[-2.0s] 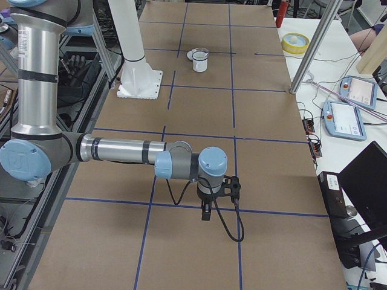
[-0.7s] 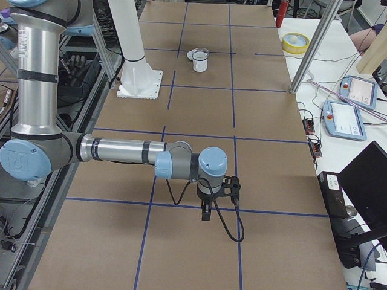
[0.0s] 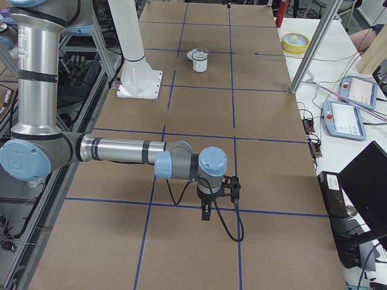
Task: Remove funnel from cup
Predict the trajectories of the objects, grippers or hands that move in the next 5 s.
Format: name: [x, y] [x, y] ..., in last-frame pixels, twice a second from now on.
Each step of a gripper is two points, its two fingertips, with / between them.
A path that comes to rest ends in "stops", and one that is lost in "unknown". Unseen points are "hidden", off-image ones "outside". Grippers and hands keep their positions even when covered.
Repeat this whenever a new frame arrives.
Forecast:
clear plastic funnel: [200, 54] [200, 54] [200, 54] [200, 54] [200, 54] [200, 54] [200, 52] [199, 48] [203, 41] [216, 40] [228, 46]
robot's left gripper: [222, 7]/[226, 10] [220, 23]/[227, 27] [211, 39]/[220, 44] [203, 49]/[212, 54] [202, 55]/[210, 60] [205, 59]/[206, 60] [205, 59]/[205, 59] [204, 54]/[205, 54] [211, 44]/[211, 44] [225, 42]/[225, 42] [239, 48]/[240, 48]

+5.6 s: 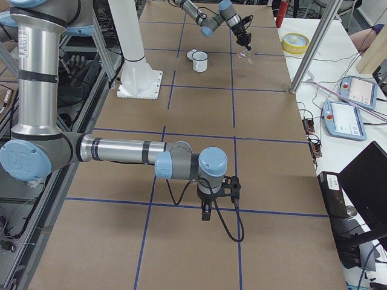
robot's left gripper: [248, 52]/[249, 52] [248, 55]/[249, 55] [249, 56]/[249, 56] [247, 59]/[248, 59] [243, 59]/[250, 55] [238, 51]/[247, 50] [223, 36]/[230, 40] [203, 36]/[209, 40] [192, 45]/[198, 51] [191, 50]/[196, 55] [191, 52]/[195, 56]

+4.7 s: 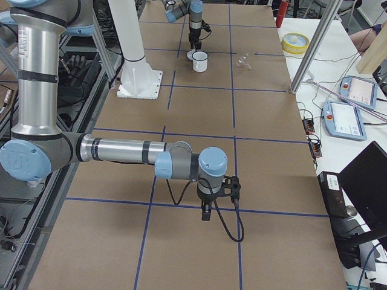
white lid with knob: [194, 55] [194, 51] [195, 46] [195, 42] [199, 43] [204, 46] [203, 49] [202, 52] stops
robot's left gripper: [191, 51]/[196, 55] [191, 52]/[195, 56] [192, 51]/[194, 53] [192, 39]/[195, 41] [198, 37]/[200, 39] [201, 45]/[204, 47] [201, 48]/[204, 50] [199, 50]/[202, 52] stops

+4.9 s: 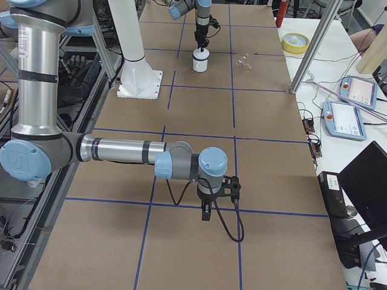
robot's left gripper: [198, 51]/[201, 54] [198, 51]/[201, 53] [198, 51]/[201, 54] [198, 51]/[200, 54] [197, 52]/[200, 54] [196, 51]/[201, 55] [201, 41]/[207, 48] [217, 14]/[221, 20] outside outside outside

